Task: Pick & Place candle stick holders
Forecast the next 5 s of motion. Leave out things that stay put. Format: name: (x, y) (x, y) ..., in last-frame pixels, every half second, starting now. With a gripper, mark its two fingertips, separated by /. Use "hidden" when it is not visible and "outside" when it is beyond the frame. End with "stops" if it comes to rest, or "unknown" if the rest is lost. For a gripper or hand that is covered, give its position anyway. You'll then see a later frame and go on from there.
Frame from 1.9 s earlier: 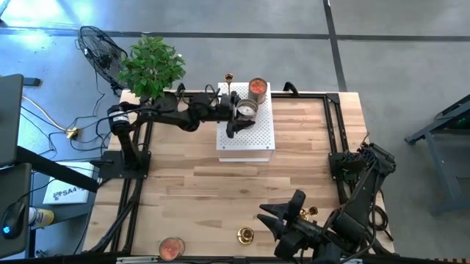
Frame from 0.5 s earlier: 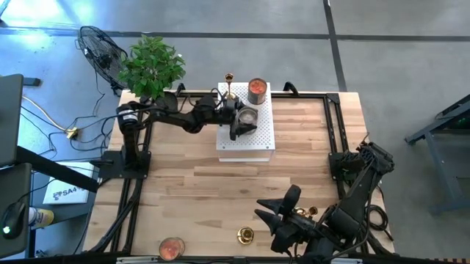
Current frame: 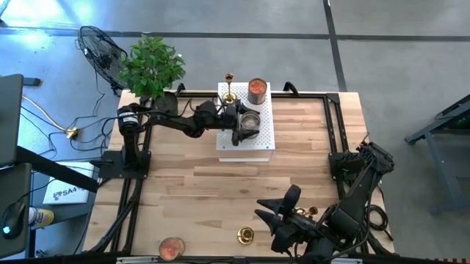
robot's left gripper: (260, 114)/(259, 131) (259, 112)/(257, 131) (254, 115)/(245, 136) (232, 176)/(207, 181) (210, 229)/(185, 228) (194, 235)/(159, 244) (173, 237)/(146, 261) (179, 153)/(186, 183) (175, 156)/(186, 182) stops
robot's right gripper: (256, 209)/(258, 201) (256, 211)/(257, 203) (258, 211)/(259, 202) (258, 212)/(259, 203) (254, 218)/(254, 209) (231, 193)/(230, 184) (221, 176)/(220, 167) (216, 154)/(217, 146) (219, 142)/(221, 135) (211, 154)/(213, 147) (231, 137)/(234, 131)

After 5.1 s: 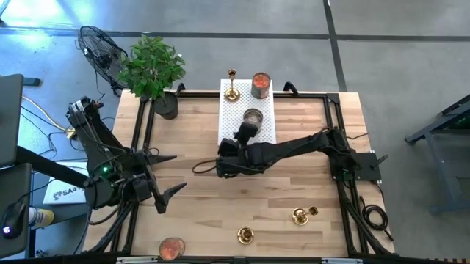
silver glass candle holder: (253, 122) (255, 118) (258, 114) stops
robot's left gripper: (177, 157)/(187, 183) (177, 157)/(187, 183) (177, 157)/(187, 183) (178, 158)/(187, 184) (178, 158)/(187, 184) (186, 178)/(186, 205) (187, 184)/(185, 210) stops
robot's right gripper: (232, 138)/(235, 131) (242, 130)/(245, 124) (245, 121)/(248, 115) (245, 114)/(248, 109) (239, 154)/(241, 147) (275, 215)/(275, 205) (309, 221)/(311, 212) (316, 222)/(319, 214) (316, 218)/(319, 210) stops

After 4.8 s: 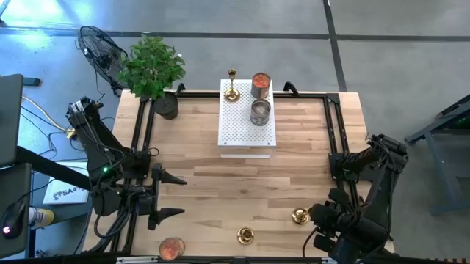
robot's right gripper: (315, 218)/(317, 210) (315, 218)/(318, 210) (315, 216)/(318, 208) (313, 215)/(316, 207) (310, 213)/(313, 205) (311, 213)/(313, 206) (312, 212)/(314, 208) (311, 213)/(313, 209) (310, 216)/(314, 206) (305, 214)/(310, 201) (313, 210)/(318, 199)

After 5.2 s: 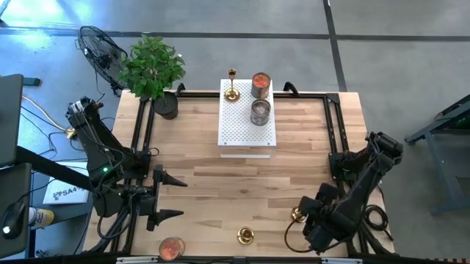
brass candlestick holder: (303, 213) (303, 213) (303, 213) (303, 213) (303, 213) (302, 213) (293, 211) (276, 199) (274, 194) (273, 189) (265, 187)
robot's left gripper: (188, 187)/(184, 213) (188, 186)/(184, 213) (188, 186)/(184, 213) (188, 188)/(184, 214) (188, 188)/(184, 214) (188, 188)/(184, 214) (188, 188)/(184, 214) (186, 206)/(175, 230) (177, 230)/(157, 250) (182, 157)/(190, 184) (221, 164)/(218, 189)
robot's right gripper: (310, 212)/(315, 201) (312, 214)/(316, 202) (307, 212)/(311, 200) (302, 212)/(305, 201) (304, 212)/(307, 205) (305, 211)/(306, 205) (299, 210)/(301, 204) (283, 199)/(284, 193) (272, 200)/(272, 193) (266, 194)/(267, 187) (258, 194)/(258, 187)

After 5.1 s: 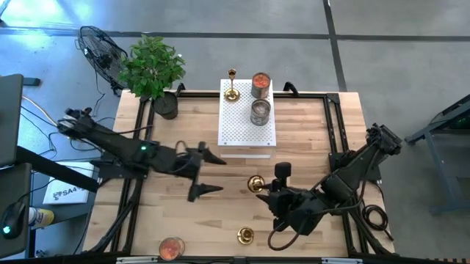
brass candlestick holder: (264, 186) (258, 188) (258, 189) (255, 189) (253, 190) (250, 190) (249, 190) (247, 191) (245, 190) (242, 188) (240, 182)
robot's left gripper: (226, 164)/(224, 188) (245, 168)/(243, 191) (247, 179)/(241, 201) (257, 182)/(250, 201) (257, 187)/(246, 209) (258, 183)/(250, 204) (261, 181)/(254, 202) (269, 182)/(264, 203) (269, 180)/(266, 198) (265, 188)/(265, 191) (263, 184)/(263, 184)
robot's right gripper: (256, 194)/(256, 187) (252, 195)/(252, 188) (252, 197)/(252, 190) (250, 199)/(250, 192) (247, 197)/(247, 190) (244, 198)/(243, 191) (242, 195)/(241, 188) (243, 195)/(242, 188) (244, 196)/(243, 189) (245, 196)/(244, 189) (243, 197)/(243, 196)

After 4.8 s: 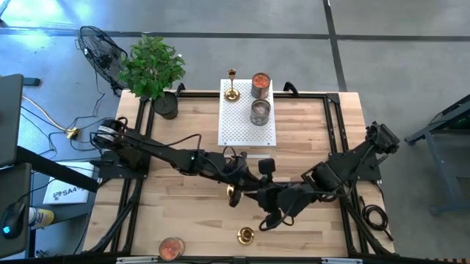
brass candlestick holder: (240, 188) (239, 172) (236, 151) (233, 118) (233, 108) (232, 104) (231, 103) (233, 105) stops
robot's left gripper: (264, 185)/(264, 185) (262, 180)/(262, 180) (249, 141)/(250, 141) (247, 104)/(247, 104) (248, 98)/(248, 98) (237, 92)/(237, 92) (239, 93)/(239, 93) (241, 95)/(241, 96) (242, 99)/(243, 101) stops
robot's right gripper: (245, 195)/(244, 192) (248, 210)/(248, 209) (289, 221)/(289, 221) (300, 222)/(300, 222) (307, 231)/(307, 231) (301, 225)/(301, 225) (287, 215)/(288, 215) (283, 214)/(283, 214) (282, 216)/(282, 216) stops

